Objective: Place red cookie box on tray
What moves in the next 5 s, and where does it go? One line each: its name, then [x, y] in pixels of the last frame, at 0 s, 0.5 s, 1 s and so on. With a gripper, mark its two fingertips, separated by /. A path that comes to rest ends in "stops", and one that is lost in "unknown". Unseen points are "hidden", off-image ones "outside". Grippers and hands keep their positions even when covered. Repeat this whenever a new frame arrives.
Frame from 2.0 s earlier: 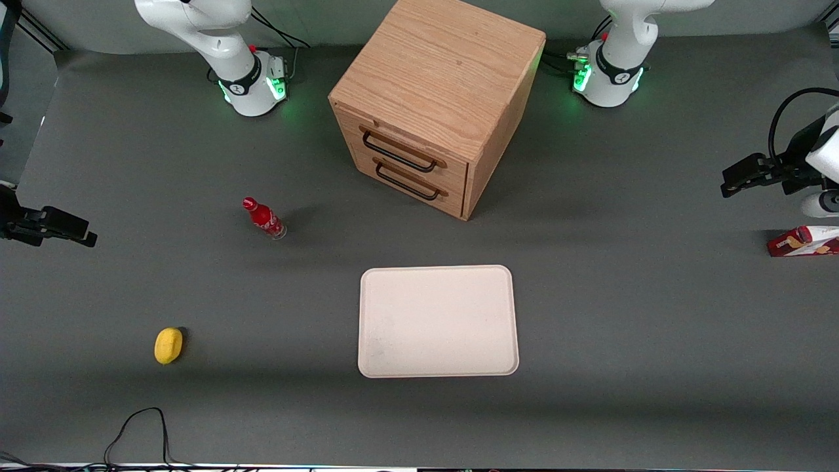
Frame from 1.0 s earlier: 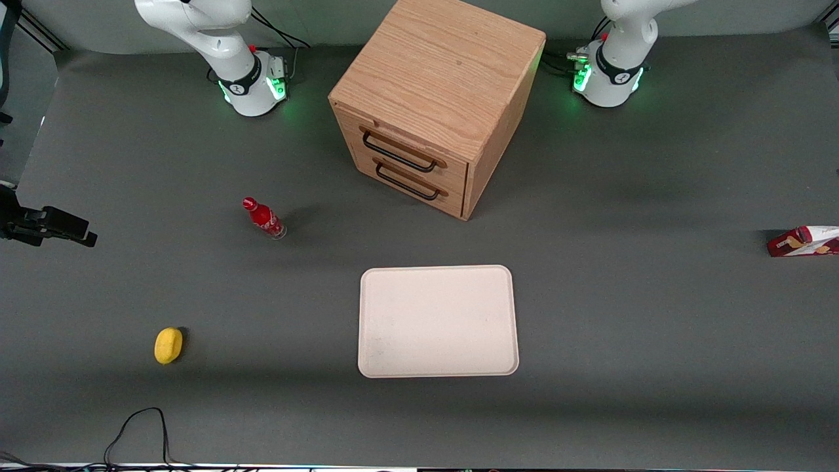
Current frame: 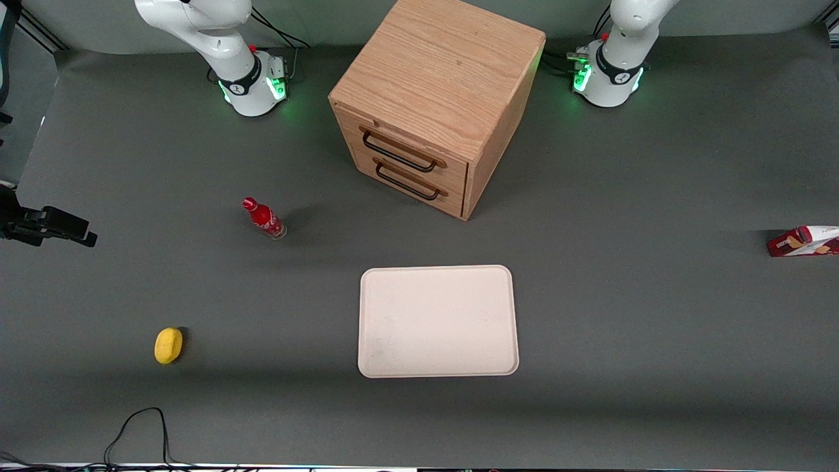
red cookie box: [811, 241] [811, 241] [811, 241] [811, 241] [811, 241] [811, 241] [811, 241] [814, 238] [834, 236] hidden hidden

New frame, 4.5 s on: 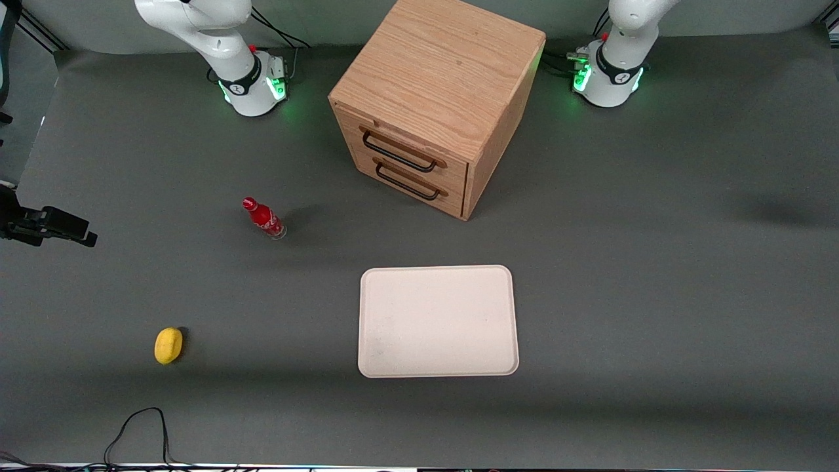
red cookie box: hidden hidden hidden [690, 224] [567, 226] [537, 252] [511, 279] [507, 306] [504, 319] stops
gripper: outside outside outside [688, 219]/[689, 218] [558, 217]/[560, 217] [524, 222]/[525, 222] [510, 284]/[511, 284] [502, 311]/[503, 311] [501, 319]/[502, 319] [496, 321]/[509, 319] [494, 307]/[537, 300]

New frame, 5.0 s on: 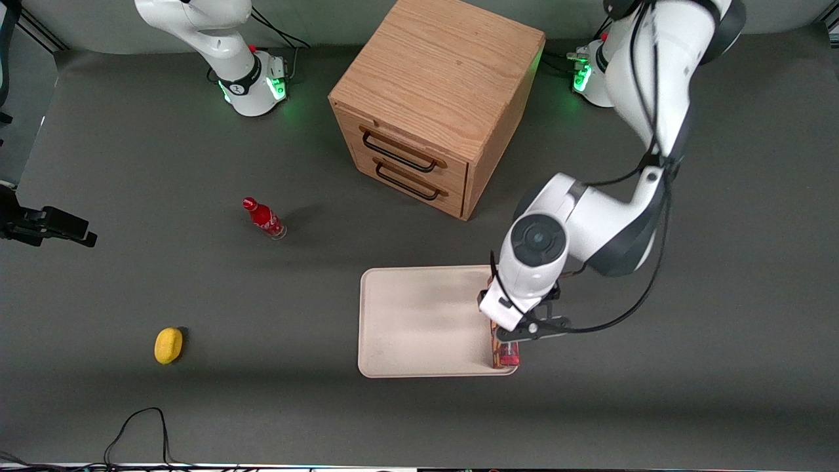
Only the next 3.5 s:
gripper: [493, 309]/[535, 303] [555, 244]/[608, 240] [657, 221]/[713, 220] [689, 217]/[744, 213] [726, 217]/[779, 211] [710, 213]/[764, 210] [710, 204]/[765, 201] [714, 205]/[770, 203]

